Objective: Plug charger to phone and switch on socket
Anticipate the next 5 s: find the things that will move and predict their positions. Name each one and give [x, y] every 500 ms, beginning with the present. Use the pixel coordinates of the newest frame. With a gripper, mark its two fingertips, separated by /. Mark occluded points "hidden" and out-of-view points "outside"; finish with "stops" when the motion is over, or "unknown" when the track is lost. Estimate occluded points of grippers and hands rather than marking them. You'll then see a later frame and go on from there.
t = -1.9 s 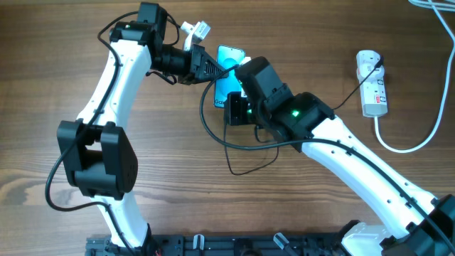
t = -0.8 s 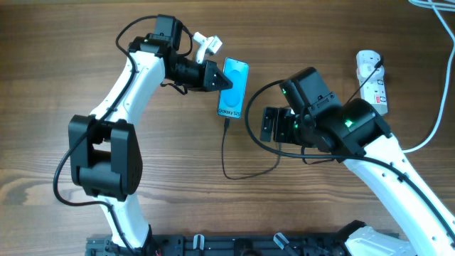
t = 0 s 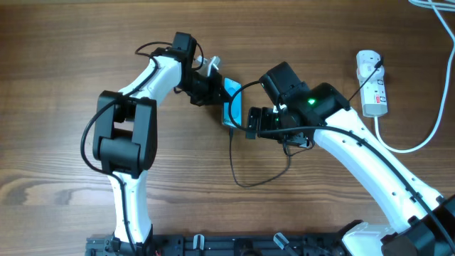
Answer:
robot's left gripper: [231, 101]/[231, 101] [225, 106]/[229, 105] [210, 109]/[223, 106] [160, 77]/[195, 72] [148, 157]/[184, 157] [142, 173]/[178, 178] stops
robot's right gripper: [250, 132]/[286, 138] [249, 132]/[286, 138] [249, 130]/[285, 137] [249, 131]/[285, 138] [248, 129]/[283, 135] [308, 111]/[347, 125] [426, 100]/[454, 135] [410, 79]/[442, 101] [413, 80]/[442, 102] [398, 75]/[425, 94] [383, 79]/[408, 98]

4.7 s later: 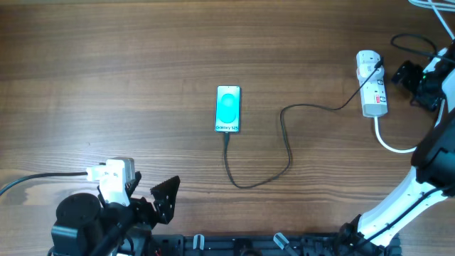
robot's right gripper: [392, 80]/[418, 99] [383, 80]/[408, 98] [382, 81]/[407, 101] [379, 83]/[403, 102] [372, 99]/[397, 121] [403, 109]/[439, 138] [376, 156]/[408, 184] [373, 164]/[399, 195] [372, 160]/[398, 190] [365, 160]/[399, 182] [339, 167]/[377, 171]

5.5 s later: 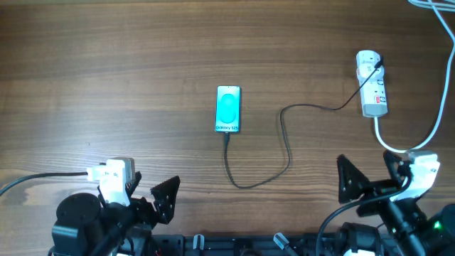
robot's left gripper: [142, 174]/[178, 178] [142, 174]/[178, 178] [142, 174]/[178, 178] [142, 174]/[178, 178] [142, 174]/[178, 178] [142, 174]/[178, 178] [136, 156]/[173, 160] [130, 131]/[168, 138] [124, 130]/[162, 134] [114, 136]/[153, 136] [114, 136]/[153, 136]
robot's right gripper: [340, 157]/[383, 152] [330, 137]/[371, 130] [332, 128]/[371, 127] [329, 132]/[369, 129] stops

